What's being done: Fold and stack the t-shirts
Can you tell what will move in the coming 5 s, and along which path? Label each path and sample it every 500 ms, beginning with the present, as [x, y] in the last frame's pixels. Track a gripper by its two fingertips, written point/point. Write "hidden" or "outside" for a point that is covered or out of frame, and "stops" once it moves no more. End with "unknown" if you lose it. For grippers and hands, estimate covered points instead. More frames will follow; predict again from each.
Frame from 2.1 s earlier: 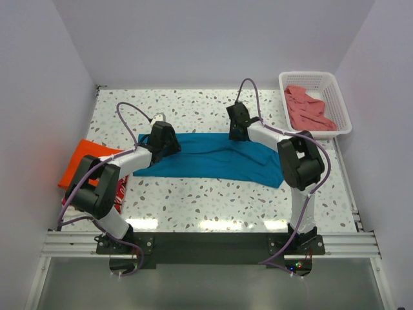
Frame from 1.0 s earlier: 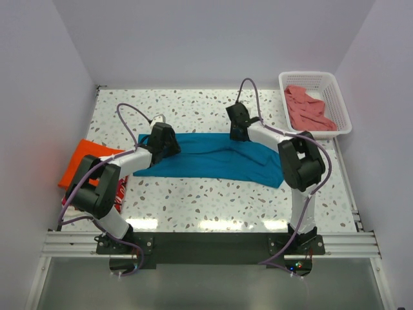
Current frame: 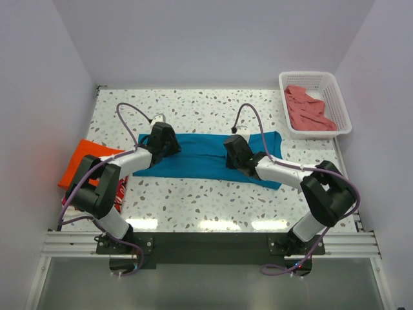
robot's left gripper: [172, 149]/[179, 146] [187, 147]/[196, 146] [229, 139]/[237, 141] [237, 152]/[245, 154] [236, 158]/[242, 161] [231, 159]/[237, 162] [222, 159]/[232, 163] [226, 167]/[235, 169] [227, 167]/[235, 168] [227, 168]/[232, 169] [230, 166]/[230, 166]
robot's right gripper: [229, 160]/[230, 160] [247, 143]/[256, 145] [255, 143]/[265, 146] [256, 151]/[262, 153] [260, 153]/[260, 153] [258, 167]/[261, 167] [259, 155]/[264, 156] [257, 152]/[262, 153] stops

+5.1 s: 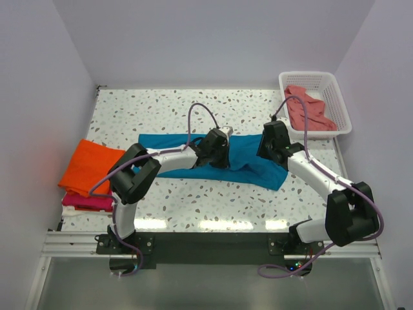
teal t-shirt: [214, 158] [214, 158] [214, 158] [213, 158] [208, 154] [209, 160] [209, 160] [211, 158] [215, 154] [223, 152] [223, 152]
robot's left gripper: [229, 166]/[229, 166] [224, 164]/[224, 164] [213, 162]/[219, 163] [181, 160]/[186, 160] [182, 168]/[186, 168] [209, 175]/[217, 176] [191, 166]/[198, 167] [188, 175]/[193, 177] [203, 177]/[209, 178] [207, 173]/[218, 173] [185, 189]/[194, 189]
robot's right gripper: [259, 151]/[265, 152] [260, 152]/[265, 153] [257, 157]/[264, 159] [248, 156]/[258, 159] [236, 131]/[245, 133] [226, 115]/[244, 115] [237, 121]/[255, 123] [241, 131]/[250, 133] [232, 115]/[245, 115] [229, 110]/[248, 109] [233, 143]/[252, 144]

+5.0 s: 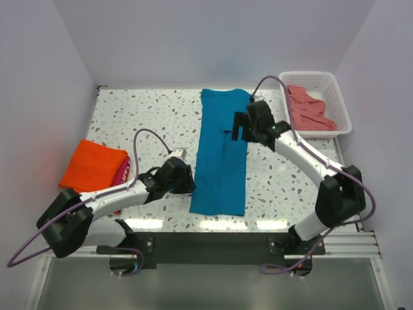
teal t-shirt: [223, 152] [223, 152] [223, 152] [223, 152] [223, 161] [224, 157] [225, 148] [225, 140] [225, 137] stops
robot's left gripper: [186, 186]/[195, 186] [184, 203]/[191, 203] [189, 205]/[196, 205] [194, 208]/[195, 208] [191, 216]/[191, 216] [199, 203]/[199, 203] [203, 186]/[203, 186] [210, 152]/[210, 152] [206, 140]/[206, 140] [195, 130]/[205, 127] [215, 144]/[215, 144]
robot's right gripper: [234, 135]/[254, 137] [240, 200]/[253, 201] [237, 209]/[246, 211] [238, 211]/[239, 212] [246, 220]/[246, 220] [247, 209]/[247, 209] [247, 191]/[247, 191] [244, 156]/[244, 156] [243, 147]/[243, 147] [242, 133]/[252, 137] [235, 145]/[238, 146]

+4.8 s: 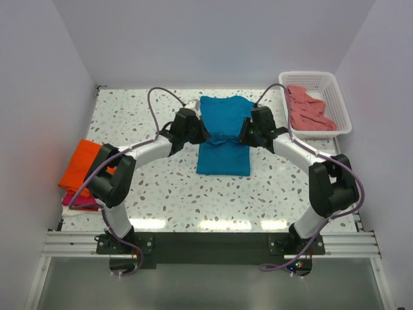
robot's left gripper: [210, 136]/[210, 136] [214, 150]/[214, 150] [212, 137]/[212, 137] [207, 136]/[207, 136] [203, 138]/[203, 138] [199, 144]/[199, 144] [198, 142]/[201, 141] [188, 150]/[198, 148] [184, 179]/[194, 177] [190, 184]/[198, 181] [194, 182]/[200, 179]
robot's right gripper: [238, 140]/[243, 142] [234, 147]/[237, 148] [237, 140]/[239, 140] [240, 139]/[243, 140] [240, 139]/[244, 140] [240, 147]/[244, 149] [239, 139]/[246, 141] [247, 156]/[256, 158] [243, 179]/[254, 182] [242, 180]/[250, 184] [242, 180]/[248, 184]

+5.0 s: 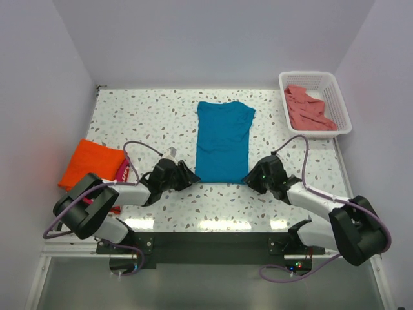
teal t-shirt: [223, 142] [223, 142] [219, 162] [221, 161] [222, 151] [221, 147] stops
robot's left gripper: [194, 181]/[200, 179] [197, 180]/[197, 180] [189, 200]/[189, 200] [191, 179]/[191, 179] [200, 124]/[200, 124] [186, 118]/[199, 113] [184, 144]/[200, 139] [189, 145]/[203, 141] [195, 143]/[207, 141] [197, 142]/[207, 140] [201, 141]/[201, 141]
robot's right gripper: [242, 180]/[248, 184] [244, 182]/[244, 182] [241, 201]/[241, 201] [246, 190]/[246, 190] [251, 133]/[251, 134] [247, 125]/[261, 130] [239, 153]/[251, 156] stops

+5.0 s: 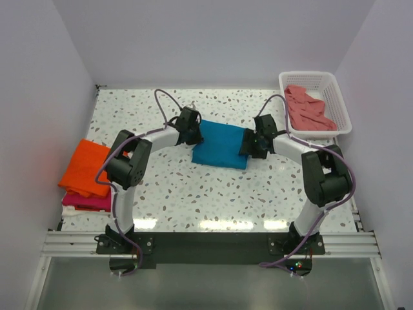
teal t-shirt: [222, 145] [191, 139] [158, 135] [138, 132] [123, 130] [107, 133] [98, 133] [97, 149] [90, 167] stops
robot's left gripper: [201, 141]/[201, 141] [173, 140]/[174, 140] [132, 134]/[132, 134] [114, 128]/[114, 128] [101, 119]/[101, 119] [88, 116]/[88, 116] [78, 113]/[78, 113] [77, 145]/[77, 144] [68, 187]/[75, 161] [92, 151]/[109, 133] [161, 144]/[183, 139]
robot's right gripper: [240, 153]/[252, 156] [241, 150]/[253, 153] [240, 151]/[253, 154] [239, 152]/[251, 155] [238, 152]/[250, 155] [237, 152]/[250, 155] [237, 152]/[250, 154] [237, 151]/[249, 153] [232, 154]/[244, 156] [232, 154]/[245, 156] [239, 146]/[253, 148]

